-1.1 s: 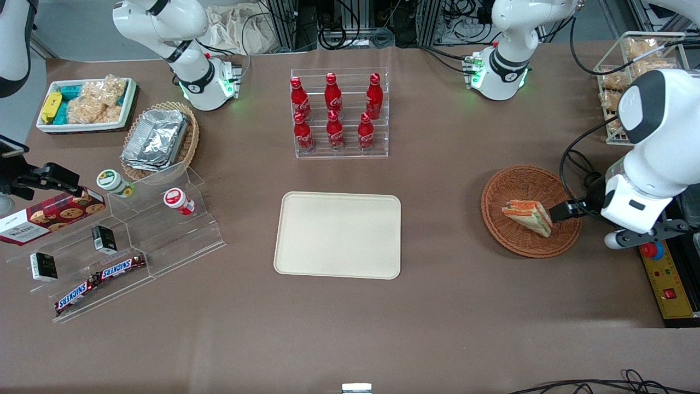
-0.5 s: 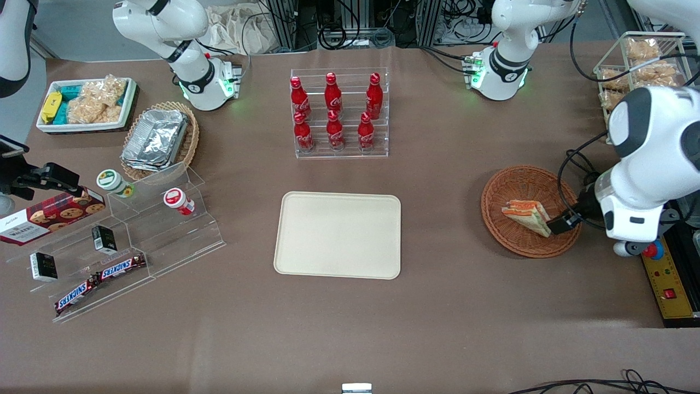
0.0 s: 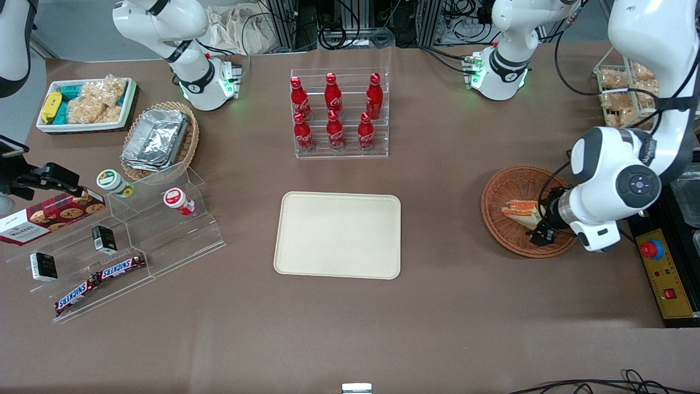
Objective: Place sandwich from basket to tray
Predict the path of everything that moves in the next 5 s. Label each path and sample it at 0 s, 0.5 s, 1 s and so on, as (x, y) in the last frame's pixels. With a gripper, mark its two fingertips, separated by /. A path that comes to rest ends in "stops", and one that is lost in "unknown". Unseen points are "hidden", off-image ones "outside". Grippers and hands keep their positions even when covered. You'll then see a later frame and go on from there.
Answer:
triangular sandwich: (528, 217) (528, 217) (528, 212) (536, 215) (537, 217) (505, 220) hidden hidden hidden hidden hidden
gripper: (538, 239)/(548, 210) (533, 225)/(541, 197) (535, 221)/(542, 196) (546, 221)/(549, 210) (557, 219)/(561, 213) (484, 224)/(491, 220) (395, 242)/(402, 241) (387, 243)/(393, 244) (384, 247)/(398, 245) (389, 262)/(420, 256) (458, 241)/(494, 228)

